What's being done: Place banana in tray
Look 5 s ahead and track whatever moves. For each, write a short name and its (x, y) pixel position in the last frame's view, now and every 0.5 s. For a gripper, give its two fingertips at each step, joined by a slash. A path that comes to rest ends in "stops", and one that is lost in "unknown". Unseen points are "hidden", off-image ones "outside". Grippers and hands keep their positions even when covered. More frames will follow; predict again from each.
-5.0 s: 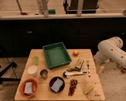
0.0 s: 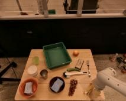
peeled yellow banana: (89, 89) (87, 87) (84, 84) (81, 81) (79, 78) (76, 75) (73, 72) (71, 70) (68, 67) (65, 64) (63, 61)
robot's right gripper: (94, 97)/(91, 82) (94, 97)/(91, 82) (94, 95)/(92, 86) (93, 90)/(92, 89) (92, 86)/(92, 84) (88, 81)/(87, 80) (83, 76)/(83, 75) (78, 71)/(78, 70) (73, 66)/(73, 65) (69, 63)/(69, 62) (67, 60)/(67, 59)

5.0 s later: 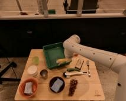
peeled yellow banana: (63, 61) (62, 61) (62, 60) (62, 60) (61, 60) (61, 59) (61, 59) (60, 58) stops
robot's right gripper: (67, 60)/(67, 59) (65, 58)/(65, 57) (64, 57)/(63, 56) (63, 57)/(63, 56) (64, 57)/(64, 56) (64, 57)/(64, 56) (64, 57)/(64, 56) (64, 57)/(64, 56) (64, 57)/(64, 56) stops

